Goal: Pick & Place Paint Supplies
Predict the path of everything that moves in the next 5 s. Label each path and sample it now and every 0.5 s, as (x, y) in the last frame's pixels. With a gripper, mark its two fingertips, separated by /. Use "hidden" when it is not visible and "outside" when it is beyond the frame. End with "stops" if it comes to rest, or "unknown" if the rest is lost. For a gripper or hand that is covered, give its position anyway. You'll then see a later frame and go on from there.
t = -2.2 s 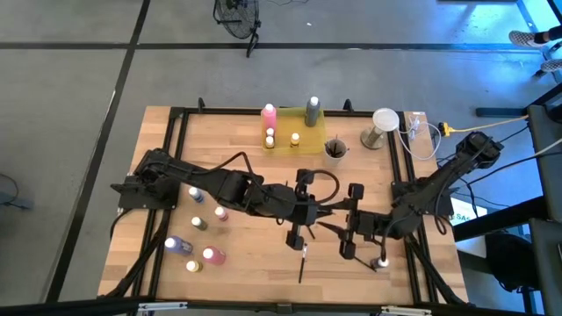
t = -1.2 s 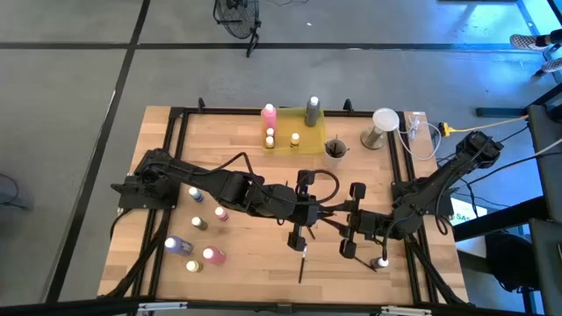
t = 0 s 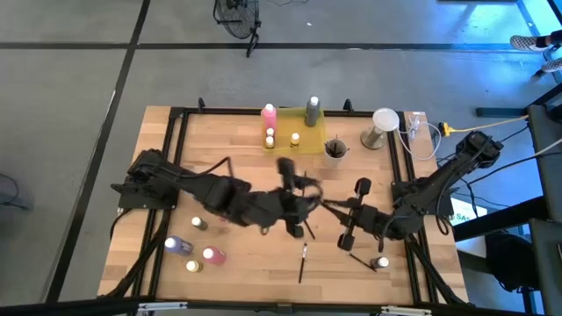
black paintbrush: (319, 201) (369, 177) (367, 164) (363, 152) (352, 149) (343, 147) (340, 148) (339, 148) stops
robot's left gripper: (319, 180)/(321, 191) (261, 132)/(263, 141) (231, 121)/(235, 128) (260, 150)/(262, 155) (259, 164)/(260, 168) (257, 167)/(258, 171) (257, 170)/(258, 174) (257, 170)/(258, 175) (258, 172)/(258, 178) (261, 164)/(261, 175) (245, 175)/(245, 187)
robot's right gripper: (322, 204)/(323, 202) (368, 175)/(369, 174) (381, 151)/(381, 149) (365, 149)/(365, 148) (353, 146)/(353, 145) (343, 139)/(344, 138) (336, 139)/(337, 138) (335, 139)/(337, 137) (332, 143)/(339, 137) (327, 150)/(335, 140) (324, 163)/(331, 152)

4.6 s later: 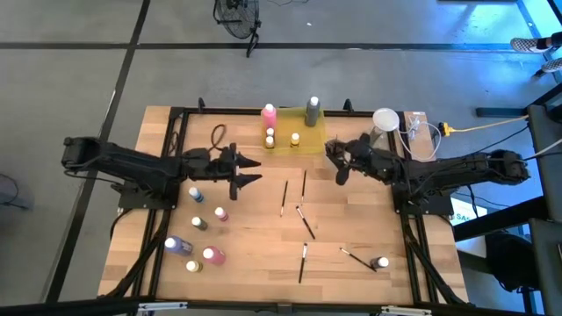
robot's left gripper: (262, 165)/(262, 176) (241, 183)/(240, 196) (219, 224)/(218, 237) (205, 248)/(210, 257) (206, 243)/(207, 254) (207, 245)/(206, 255) (209, 245)/(208, 253) (209, 247)/(208, 253) (212, 246)/(211, 252) (214, 243)/(212, 254) (212, 247)/(209, 261)
robot's right gripper: (326, 154)/(334, 143) (324, 165)/(330, 153) (323, 170)/(329, 157) (322, 170)/(326, 158) stops

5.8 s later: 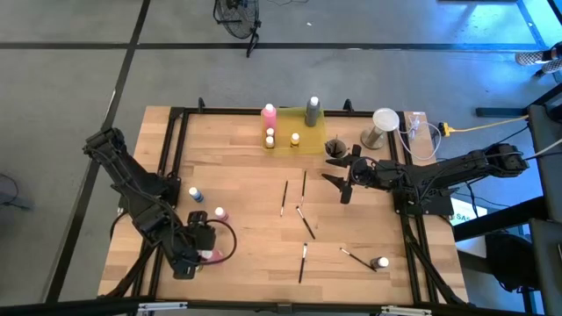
large red paint bottle: (212, 255) (212, 256) (212, 257) (212, 257) (212, 257) (212, 257) (212, 256) (212, 256) (212, 255) (211, 254) (214, 244)

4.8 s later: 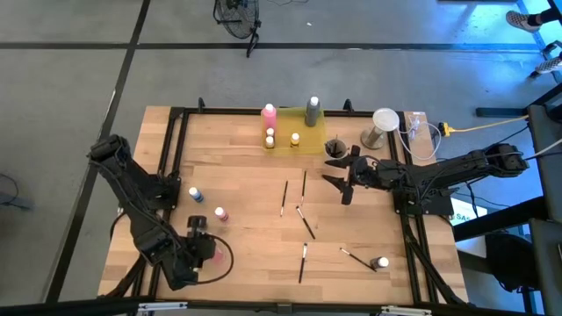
large red paint bottle: (211, 254) (229, 221) (255, 158) (273, 120) (278, 110) (290, 108) (288, 113) (287, 118) stops
robot's left gripper: (211, 246)/(210, 254) (228, 217)/(227, 225) (254, 150)/(256, 158) (273, 109)/(275, 116) (279, 100)/(280, 108) (291, 98)/(291, 105) (290, 101)/(291, 107) (290, 106)/(291, 112) stops
robot's right gripper: (321, 175)/(325, 163) (321, 179)/(323, 166) (322, 185)/(322, 170) (323, 182)/(323, 167) (323, 171)/(326, 156) stops

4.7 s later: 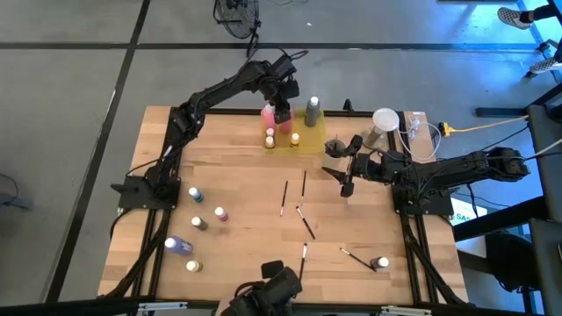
robot's left gripper: (288, 108)/(289, 113) (287, 108)/(288, 113) (288, 110)/(290, 115) (288, 110)/(290, 116) (286, 110)/(289, 116) (286, 105)/(289, 115) (287, 98)/(290, 110) (274, 104)/(278, 117) (261, 142)/(266, 155) (245, 156)/(250, 173) (231, 208)/(236, 226)
robot's right gripper: (322, 167)/(325, 152) (321, 167)/(325, 152) (321, 167)/(325, 153) (321, 168)/(325, 153) (321, 168)/(325, 153) (321, 168)/(325, 153) (321, 168)/(325, 153) (321, 168)/(325, 153) (321, 173)/(324, 159) (322, 179)/(322, 163) (323, 178)/(323, 162)

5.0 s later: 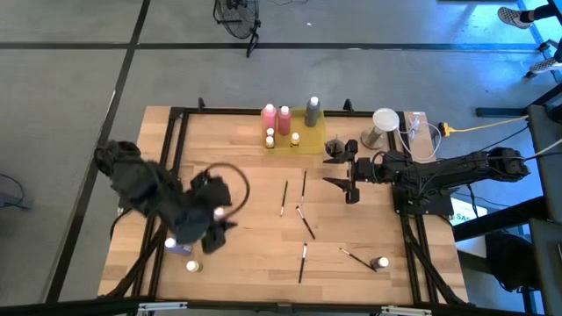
robot's left gripper: (231, 208)/(236, 226) (214, 258)/(220, 272) (205, 263)/(208, 277) (192, 231)/(192, 246) (164, 210)/(169, 218) (159, 226)/(167, 235) (165, 232)/(169, 244) (172, 236)/(173, 249) (172, 235)/(175, 249) (166, 229)/(174, 242) (173, 240)/(180, 254)

